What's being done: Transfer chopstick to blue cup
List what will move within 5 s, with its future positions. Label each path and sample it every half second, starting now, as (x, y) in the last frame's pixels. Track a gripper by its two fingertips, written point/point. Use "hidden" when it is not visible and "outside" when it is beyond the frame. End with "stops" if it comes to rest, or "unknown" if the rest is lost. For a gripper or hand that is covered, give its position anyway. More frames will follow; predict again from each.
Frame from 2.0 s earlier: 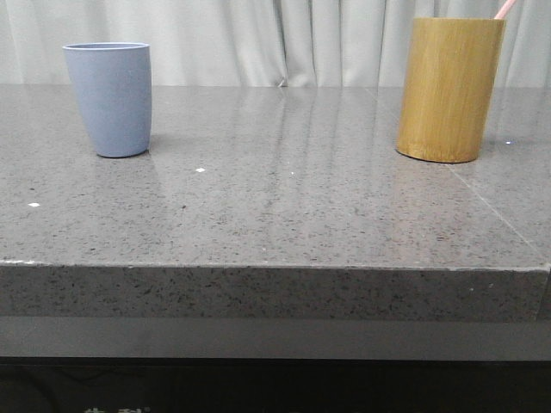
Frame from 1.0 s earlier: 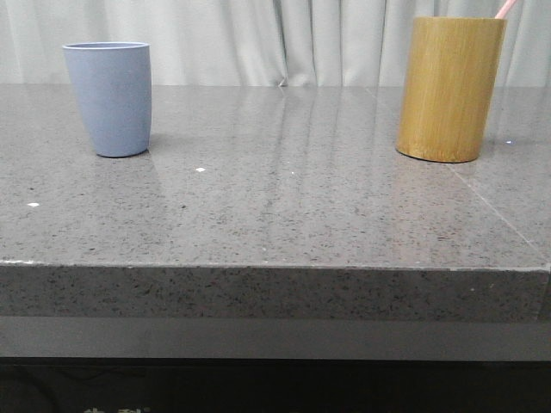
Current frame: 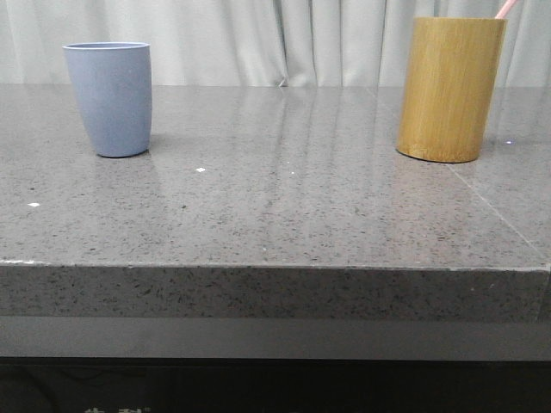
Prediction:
blue cup: (111, 99) (111, 99) (111, 99) (111, 99) (111, 99) (111, 99) (135, 98) (207, 91) (305, 76) (310, 90) (307, 97)
black gripper: outside outside outside outside (40, 59)/(105, 58) (57, 64)/(96, 61) (91, 66)/(106, 63) (163, 61)/(177, 57) (263, 49)/(277, 45) (270, 63)/(285, 60) (269, 71)/(288, 65)

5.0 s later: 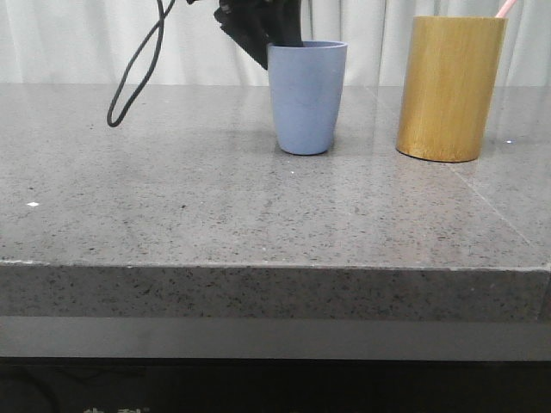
pink chopstick: (498, 18) (498, 18) (498, 18) (498, 18) (498, 18) (498, 18) (500, 14) (502, 9) hidden hidden (318, 13)

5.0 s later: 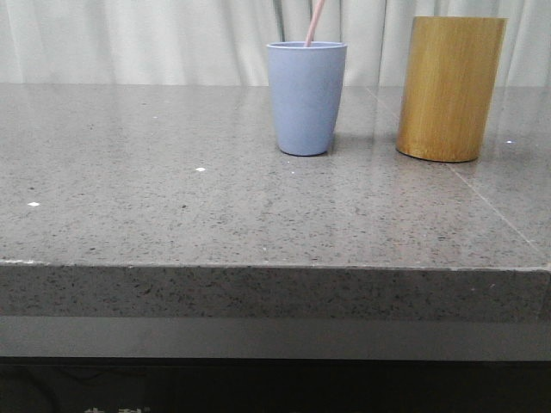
pink chopstick: (318, 13) (328, 20) (344, 23) (351, 24) stops

